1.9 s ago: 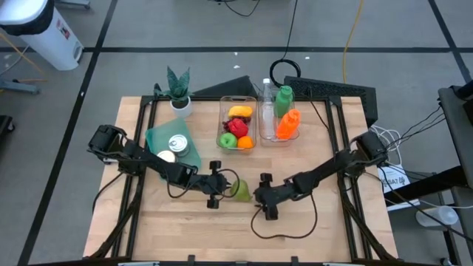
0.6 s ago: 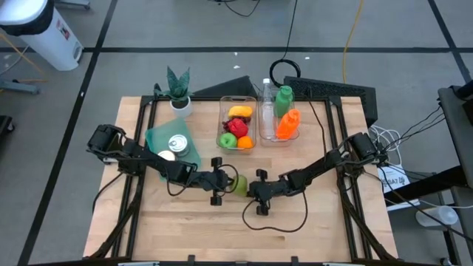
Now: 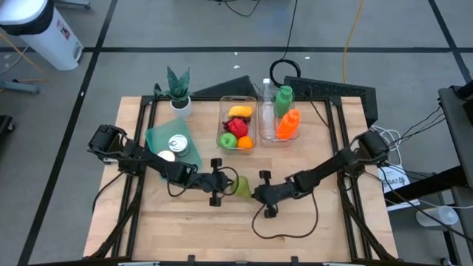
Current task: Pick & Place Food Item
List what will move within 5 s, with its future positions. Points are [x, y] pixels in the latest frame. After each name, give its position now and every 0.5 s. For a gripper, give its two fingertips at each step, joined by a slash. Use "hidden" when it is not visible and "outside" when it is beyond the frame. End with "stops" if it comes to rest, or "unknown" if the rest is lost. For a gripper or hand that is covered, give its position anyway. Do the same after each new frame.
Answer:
green pear: [241, 188] [238, 185] [239, 173] [242, 147] [245, 121] [246, 111] stops
robot's left gripper: [234, 183]/[234, 185] [232, 177]/[232, 179] [228, 176]/[228, 179] [231, 179]/[231, 181] [231, 179]/[231, 182] [232, 180]/[232, 183] [203, 153]/[203, 156] [204, 129]/[204, 132] [183, 136]/[183, 139] [175, 139]/[175, 142] [181, 143]/[181, 146]
robot's right gripper: [251, 194]/[251, 194] [251, 192]/[251, 192] [253, 181]/[253, 181] [252, 135]/[252, 135] [251, 121]/[251, 120] [250, 125]/[253, 118] [274, 141]/[274, 140] [290, 141]/[289, 141] [303, 141]/[303, 141] [300, 146]/[300, 146] [297, 143]/[297, 143]

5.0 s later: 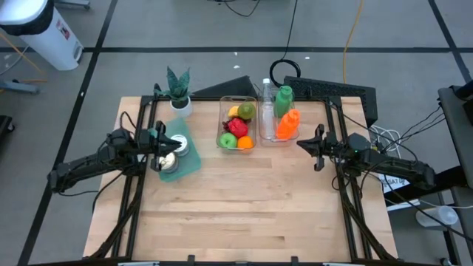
robot's left gripper: [181, 143]/[181, 146] [186, 156]/[185, 158] stops

